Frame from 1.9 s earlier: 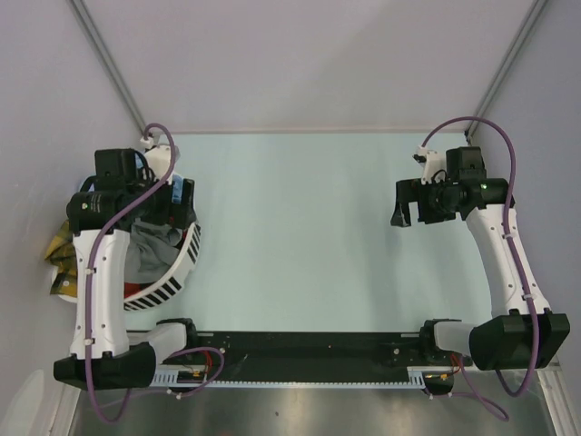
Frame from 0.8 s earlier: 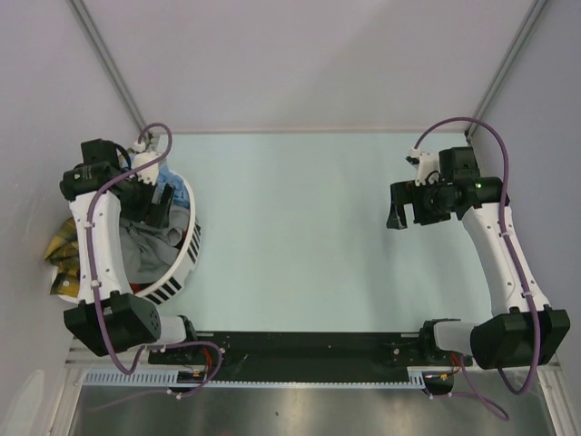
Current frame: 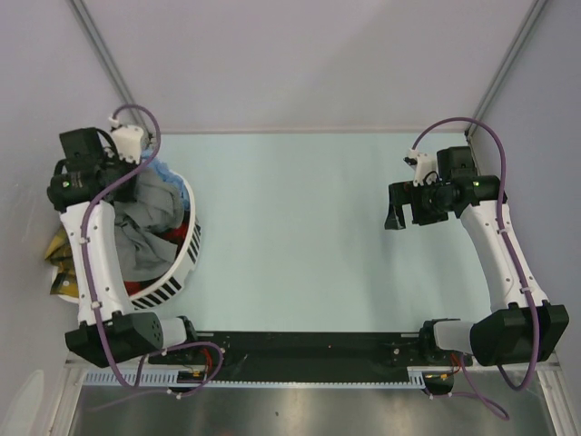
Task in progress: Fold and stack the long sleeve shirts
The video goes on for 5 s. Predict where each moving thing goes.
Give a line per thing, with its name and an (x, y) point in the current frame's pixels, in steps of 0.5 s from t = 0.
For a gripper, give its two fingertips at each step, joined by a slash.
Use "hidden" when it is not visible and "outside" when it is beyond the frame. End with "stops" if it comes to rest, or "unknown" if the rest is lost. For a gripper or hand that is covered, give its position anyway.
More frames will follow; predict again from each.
grey long sleeve shirt: (143, 227) (148, 175) (167, 137) (253, 126) (331, 119) (312, 144) (295, 213) (286, 216) (285, 216) (292, 222) (294, 222)
robot's left gripper: (133, 190)/(133, 190) (107, 102)/(107, 102) (134, 6)/(134, 6) outside outside outside (255, 160)/(276, 182) (224, 191)/(247, 204) (230, 207)/(250, 218) (277, 213)/(294, 226) (276, 210)/(288, 218)
robot's right gripper: (386, 226)/(413, 221) (386, 224)/(414, 220) (386, 203)/(412, 200) (381, 182)/(405, 179) (386, 184)/(410, 182) (388, 182)/(412, 181) (376, 206)/(398, 203) (314, 247)/(332, 234) (321, 252)/(321, 252) (338, 250)/(347, 245) (323, 250)/(326, 250)

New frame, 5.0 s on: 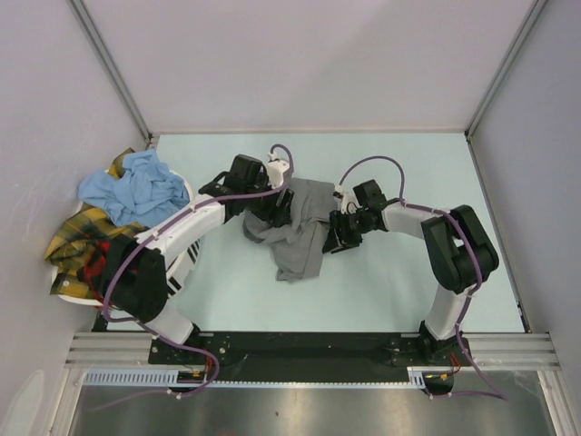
grey long sleeve shirt: (292, 222) (307, 223) (313, 224) (319, 226) (327, 228) (336, 230) (338, 231) (342, 225) (349, 217) (354, 216) (357, 208)
robot's left gripper: (274, 209)/(290, 220) (271, 206)/(272, 206) (295, 214)/(311, 223) (300, 210)/(300, 210) (233, 177)/(233, 177) (216, 169)/(216, 169) (220, 158)/(220, 158) (219, 178)/(219, 178) (222, 208)/(222, 208) (261, 279)/(261, 279) (336, 153)/(336, 153)
robot's right gripper: (323, 251)/(330, 251) (348, 243)/(348, 243) (357, 254)/(357, 254) (368, 250)/(368, 250) (387, 247)/(387, 247) (399, 254)/(412, 251) (344, 241)/(357, 226) (357, 190)/(357, 190) (380, 145)/(380, 145) (385, 120)/(385, 120) (362, 142)/(384, 136)

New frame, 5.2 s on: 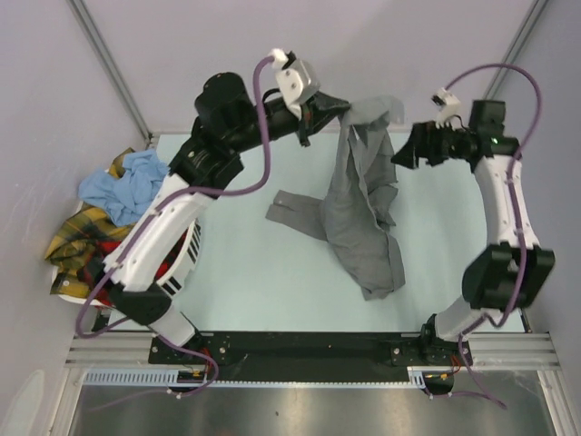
grey long sleeve shirt: (358, 205) (358, 205) (361, 206) (386, 218) (384, 221) (367, 248) (358, 252) (356, 253) stops
robot's left gripper: (348, 104)/(348, 104) (344, 80)/(344, 80) (350, 89)/(350, 89) (355, 166)/(359, 189) (321, 193)/(333, 210) (296, 249)/(296, 249) (268, 207)/(277, 224) (278, 179)/(284, 196) (262, 209)/(266, 225) (256, 189)/(263, 208) (272, 203)/(274, 221)
robot's right gripper: (390, 160)/(410, 153) (354, 199)/(372, 186) (376, 176)/(376, 176) (444, 183)/(444, 183) (442, 202)/(442, 202) (425, 201)/(425, 201) (424, 206)/(424, 206) (424, 202)/(424, 202) (423, 205)/(423, 205) (419, 210)/(419, 210) (419, 211)/(419, 211)

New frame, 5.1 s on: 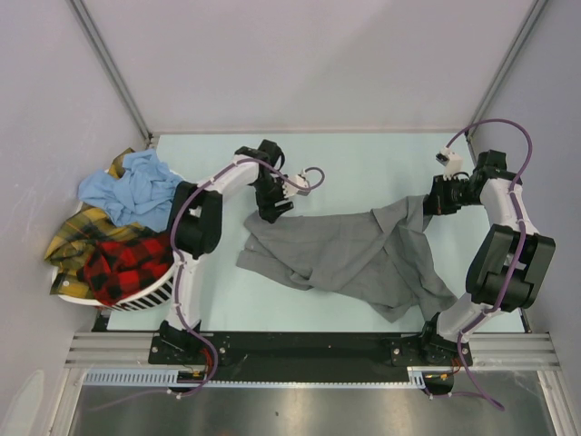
grey long sleeve shirt: (352, 253) (353, 246) (357, 182) (366, 126) (370, 162) (342, 244) (334, 251) stops
robot's left gripper: (271, 206)/(273, 222) (268, 213)/(268, 213) (254, 94)/(254, 94) (215, 48)/(215, 48) (107, 53)/(107, 53) (250, 151)/(250, 151) (263, 163)/(263, 163) (238, 162)/(257, 177) (240, 186)/(257, 202) (240, 195)/(256, 209) (247, 162)/(263, 177)
robot's right gripper: (419, 211)/(419, 211) (420, 205)/(420, 205) (451, 109)/(451, 109) (531, 53)/(531, 53) outside (445, 138)/(445, 138) (409, 167)/(409, 167) (456, 185)/(477, 183) (444, 249)/(461, 253) (445, 261)/(445, 261) (438, 178)/(438, 178)

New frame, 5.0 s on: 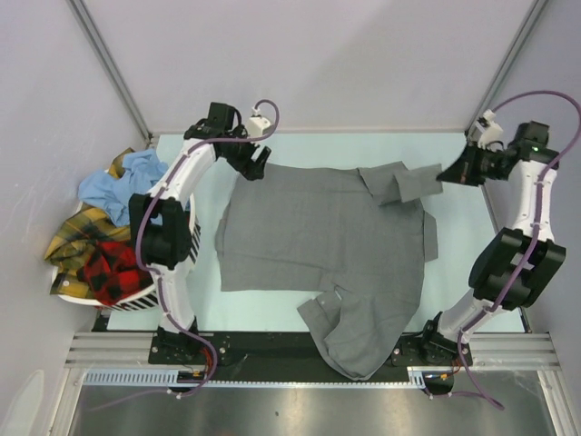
robot's left gripper: (247, 162)/(263, 177) (258, 149)/(267, 165) (256, 157)/(260, 169) (258, 166)/(258, 166) (252, 147)/(258, 157) (248, 147)/(261, 163) (253, 147)/(261, 166) (265, 149)/(268, 169) (268, 161)/(268, 176) (266, 176)/(266, 176) (257, 181)/(257, 181)
robot's right gripper: (438, 178)/(438, 178) (428, 137)/(428, 137) (424, 125)/(424, 125) (422, 118)/(422, 118) (425, 115)/(425, 115) (425, 139)/(425, 139) (425, 185)/(425, 185) (439, 194)/(439, 194) (442, 205)/(442, 205) (443, 203)/(443, 203) (449, 206)/(449, 206)

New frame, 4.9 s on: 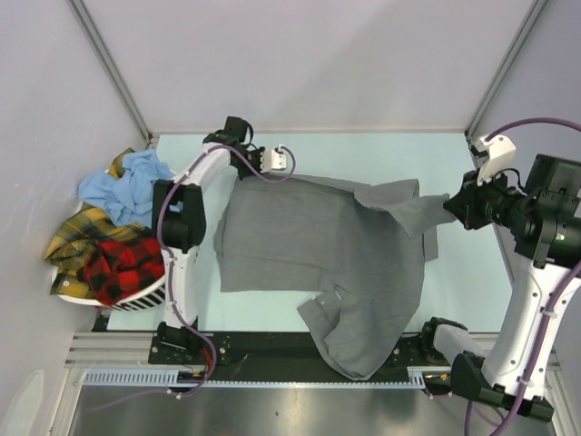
robot's left gripper: (260, 175)/(260, 175) (250, 210)/(250, 211) (251, 206)/(252, 223) (242, 155)/(259, 183) (311, 212)/(319, 247) (335, 202)/(344, 235) (343, 214)/(343, 214) (343, 246)/(343, 246) (343, 269)/(343, 269) (306, 206)/(306, 206) (267, 212)/(267, 212)
robot's right gripper: (447, 203)/(447, 203) (449, 221)/(449, 221) (439, 219)/(439, 219) (397, 221)/(397, 221) (355, 211)/(355, 211) (350, 209)/(350, 209) (355, 213)/(356, 214) (399, 196)/(406, 201) (379, 208)/(383, 209) (382, 214)/(388, 216) (383, 209)/(390, 211)

